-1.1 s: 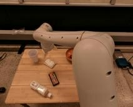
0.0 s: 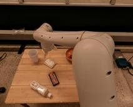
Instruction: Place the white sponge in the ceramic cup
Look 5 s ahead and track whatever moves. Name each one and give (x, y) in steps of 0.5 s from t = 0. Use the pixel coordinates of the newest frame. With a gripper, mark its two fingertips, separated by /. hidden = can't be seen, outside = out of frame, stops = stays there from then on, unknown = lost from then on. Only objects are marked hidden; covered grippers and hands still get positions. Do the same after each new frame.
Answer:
white sponge: (50, 63) (50, 63) (50, 63) (50, 63) (50, 63) (50, 63) (50, 63) (50, 63) (50, 63) (50, 63) (50, 59)
robot's right gripper: (44, 58)/(56, 50) (44, 58)/(56, 50) (44, 58)/(56, 50) (44, 58)/(56, 50) (37, 62)/(47, 53) (39, 64)/(48, 56) (42, 64)/(50, 56) (42, 64)/(51, 57) (43, 65)/(51, 57) (43, 66)/(50, 60) (48, 63)/(50, 62)

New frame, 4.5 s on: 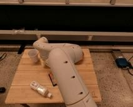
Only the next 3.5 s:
white sponge: (50, 63) (50, 59) (50, 54) (46, 46) (38, 43) (30, 46) (31, 48) (31, 50)
robot's right gripper: (43, 66)/(50, 60) (48, 63)/(50, 62) (48, 52)/(49, 52) (44, 45)/(44, 44) (33, 41)/(33, 40) (23, 45)/(24, 44) (23, 47)/(24, 47) (24, 50)/(28, 47)

